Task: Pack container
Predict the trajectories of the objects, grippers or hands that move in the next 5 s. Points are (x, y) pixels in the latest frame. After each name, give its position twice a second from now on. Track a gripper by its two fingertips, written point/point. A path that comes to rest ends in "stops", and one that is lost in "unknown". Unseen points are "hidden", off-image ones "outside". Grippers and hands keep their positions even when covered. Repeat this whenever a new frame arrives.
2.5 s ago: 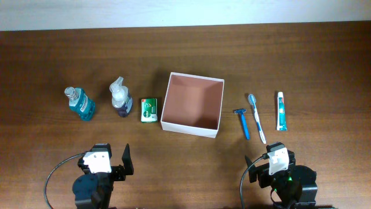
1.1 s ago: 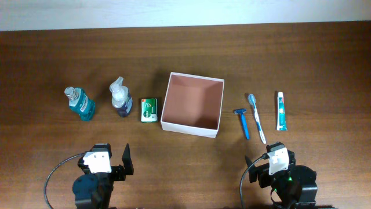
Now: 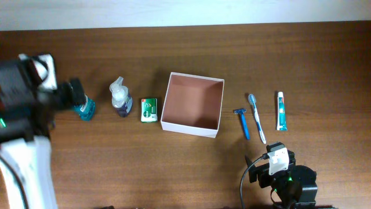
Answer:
teal mouthwash bottle: (81, 105) (81, 105) (81, 105) (81, 108) (69, 79) (138, 71) (203, 83) (209, 91) stops
robot's left gripper: (38, 94)/(76, 86) (49, 89)/(81, 83) (61, 101)/(88, 96) (74, 102)/(80, 101) (55, 73)/(66, 71) (142, 59)/(154, 63) (200, 76)/(209, 80) (198, 82)/(217, 92) (176, 65)/(205, 76) (95, 76)/(130, 78) (102, 95)/(131, 97)

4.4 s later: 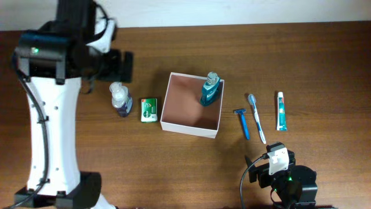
clear pump soap bottle: (121, 99) (121, 99) (121, 99) (125, 93) (128, 87) (147, 86) (169, 86) (192, 87) stops
robot's left gripper: (94, 70)/(130, 71) (105, 92)/(133, 95) (106, 97)/(128, 98) (113, 95)/(124, 96) (113, 89)/(125, 90) (167, 73)/(179, 77) (187, 80)/(198, 84) (167, 76)/(195, 88) (86, 72)/(128, 76) (42, 111)/(86, 103) (93, 100)/(121, 95)

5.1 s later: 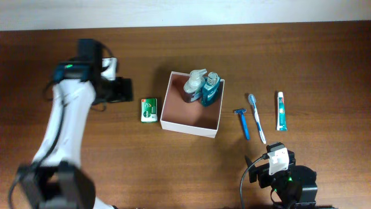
green soap box: (149, 110) (149, 110) (148, 112) (147, 99) (167, 93) (178, 107) (183, 113) stops
robot's left gripper: (105, 99)/(131, 95) (137, 111)/(156, 112) (141, 115)/(154, 115) (135, 105)/(149, 106) (166, 91)/(180, 94) (160, 99)/(186, 102) (126, 75)/(159, 75) (29, 102)/(84, 99) (19, 112)/(76, 107) stops
robot's right gripper: (246, 157)/(272, 148) (246, 157)/(272, 148) (246, 157)/(272, 148) (246, 157)/(272, 148) (246, 157)/(272, 148) (246, 157)/(272, 148) (246, 157)/(272, 148) (244, 152)/(271, 142) (241, 146)/(262, 139) (248, 122)/(274, 124) (236, 119)/(257, 122)

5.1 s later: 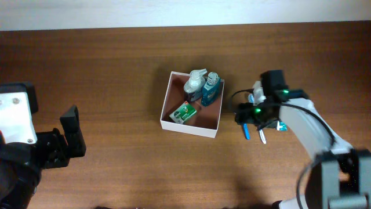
blue razor: (243, 122) (246, 121) (249, 119) hidden (185, 109) (186, 107) (186, 106) (186, 105) (185, 104) (184, 102) (183, 101)
blue and white toothbrush: (257, 118) (257, 118) (257, 118) (257, 118) (257, 118) (257, 118) (257, 118) (251, 120) (229, 120) (208, 120) (189, 120)
robot's right gripper: (235, 121)/(255, 123) (240, 125)/(246, 126) (247, 124)/(248, 124) (195, 107)/(195, 107) (189, 119)/(196, 107) (229, 86)/(252, 80) (249, 107)/(266, 109) (252, 116)/(252, 116) (241, 87)/(241, 87) (184, 103)/(184, 103) (188, 109)/(198, 94)

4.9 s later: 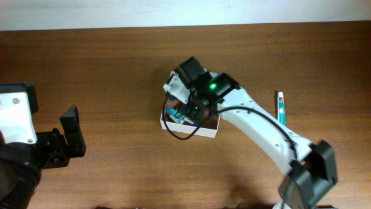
teal toothpaste tube: (281, 111) (281, 111) (281, 111) (279, 111) hidden hidden hidden hidden (197, 124) stops
robot's right gripper: (186, 112)/(194, 98) (254, 80)/(277, 78) (269, 107)/(286, 112) (275, 117)/(276, 117) (242, 92)/(243, 92) (197, 109)/(197, 109) (193, 114)/(210, 92) (208, 92)/(238, 73) (314, 104)/(364, 103) (273, 135)/(308, 129) (245, 151)/(271, 142)

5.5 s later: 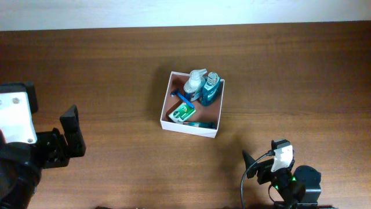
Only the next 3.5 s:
robot's left gripper: (18, 113)/(75, 108) (18, 113)/(75, 108) (1, 137)/(53, 119) (77, 143)/(110, 138) (89, 145)/(120, 141) stops

